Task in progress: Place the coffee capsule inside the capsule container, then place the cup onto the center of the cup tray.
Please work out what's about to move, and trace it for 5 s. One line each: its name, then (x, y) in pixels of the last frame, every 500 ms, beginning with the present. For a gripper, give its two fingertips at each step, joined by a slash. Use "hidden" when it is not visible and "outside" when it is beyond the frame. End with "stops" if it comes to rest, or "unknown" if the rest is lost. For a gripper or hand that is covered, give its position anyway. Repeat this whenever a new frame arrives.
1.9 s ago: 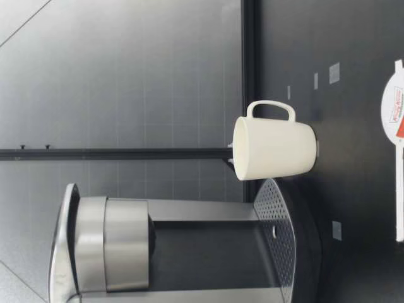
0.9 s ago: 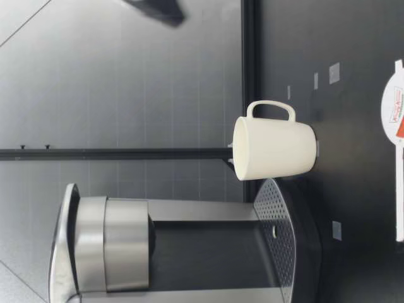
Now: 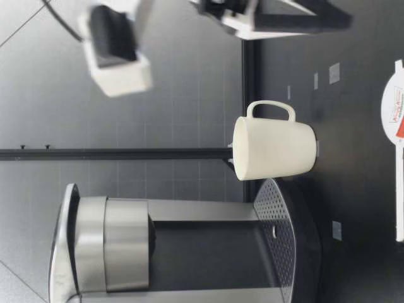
white coffee capsule: (396, 109) (396, 109) (396, 109) (396, 109) (387, 114) (379, 119) (368, 107) (356, 82) (344, 58) (340, 56) (337, 59)
right gripper: (403, 0)/(350, 22) (403, 44)/(385, 66) (403, 79)/(396, 98) (403, 109)/(398, 122) (397, 116)/(379, 126) (391, 123)/(361, 130) (379, 111)/(347, 117) (363, 85)/(335, 94) (348, 59)/(324, 70) (342, 57)/(320, 68) (339, 60)/(318, 71)
left gripper: outside outside outside outside outside outside outside outside (81, 210)/(77, 215) (81, 218)/(77, 222) (81, 229)/(77, 232)

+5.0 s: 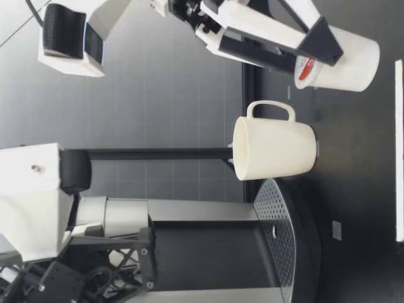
white coffee capsule: (337, 59) (337, 59) (336, 59) (335, 61) (334, 61) (333, 62) (279, 79) (146, 122) (35, 164) (36, 189) (53, 201)
silver coffee machine lid with handle: (77, 245) (75, 245) (66, 246) (50, 248) (43, 250) (36, 253) (32, 254) stops
right gripper: (339, 60)/(318, 71) (339, 60)/(318, 71) (338, 61)/(317, 72) (337, 63)/(315, 73) (335, 63)/(314, 74) (334, 63)/(313, 74) (276, 81)/(262, 86) (135, 124)/(136, 116) (19, 169)/(32, 149) (24, 197)/(32, 175) (44, 210)/(48, 188)
left gripper: (81, 229)/(77, 232) (72, 227)/(68, 231) (46, 231)/(42, 235) (14, 239)/(10, 242) outside outside outside outside outside outside outside

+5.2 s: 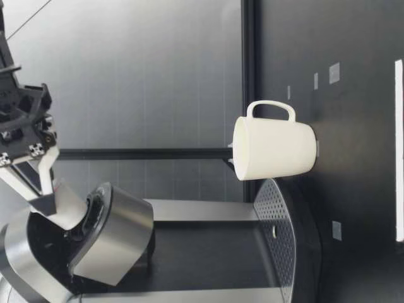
white coffee capsule: (60, 205) (68, 209) (76, 214) (83, 217) (83, 217) (83, 217) (84, 221) (86, 227) hidden hidden hidden
silver coffee machine lid with handle: (32, 254) (32, 254) (32, 254) (32, 254) (32, 254) (32, 254) (35, 253) (46, 250) (60, 247) (72, 245) (77, 245)
right gripper: (52, 214)/(55, 192) (62, 219)/(63, 196) (70, 226)/(69, 204) (71, 228)/(67, 208) (59, 209)/(59, 196) (10, 158)/(10, 143) outside outside outside outside (0, 95)/(2, 92)
left gripper: outside outside outside outside outside outside outside outside (15, 256)/(18, 260) (37, 233)/(40, 237) outside

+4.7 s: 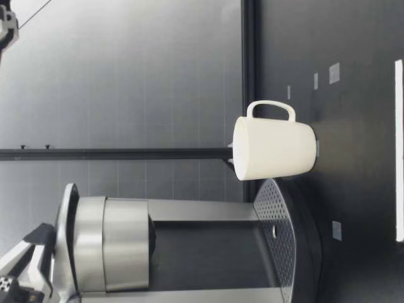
cream mug: (275, 145) (275, 145) (275, 145) (275, 145) (275, 145) (275, 145) (275, 145) (275, 145) (261, 156) (244, 170) (227, 184)
right gripper: outside (0, 95)/(2, 92) (65, 88)/(63, 87) (138, 91)/(132, 92) (203, 103)/(194, 105) (235, 107)/(224, 109) (252, 109)/(240, 110) (263, 113)/(253, 113) (253, 126)/(244, 125) (237, 140)/(231, 138) (222, 154)/(218, 152)

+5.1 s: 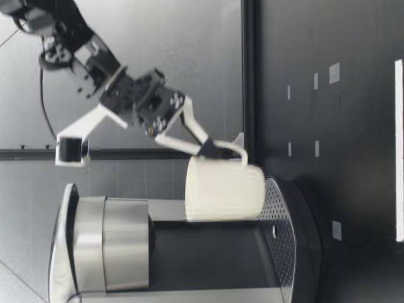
cream mug: (224, 187) (228, 209) (231, 210) (234, 216) (237, 221) (241, 222) (245, 223) stops
right gripper: (219, 157)/(215, 155) (223, 181)/(219, 178) (226, 181)/(222, 179) (230, 187)/(226, 185) (233, 192)/(230, 190) (236, 195)/(232, 191) (236, 194)/(234, 187) (220, 159)/(219, 155) (194, 122)/(190, 120) (182, 109)/(179, 107) (183, 107)/(180, 106)
left gripper: outside outside outside outside outside outside outside outside (16, 258)/(19, 261) (22, 254)/(25, 257) (32, 247)/(35, 251)

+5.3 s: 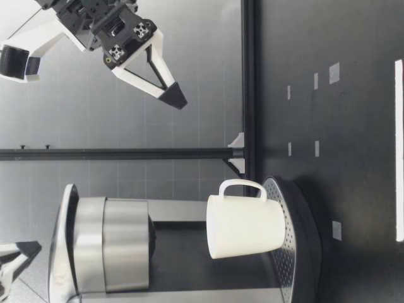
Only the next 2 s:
left gripper: (39, 243)/(40, 247) (47, 240)/(49, 244) (44, 236)/(46, 239) (37, 231)/(40, 235) (43, 225)/(45, 229)

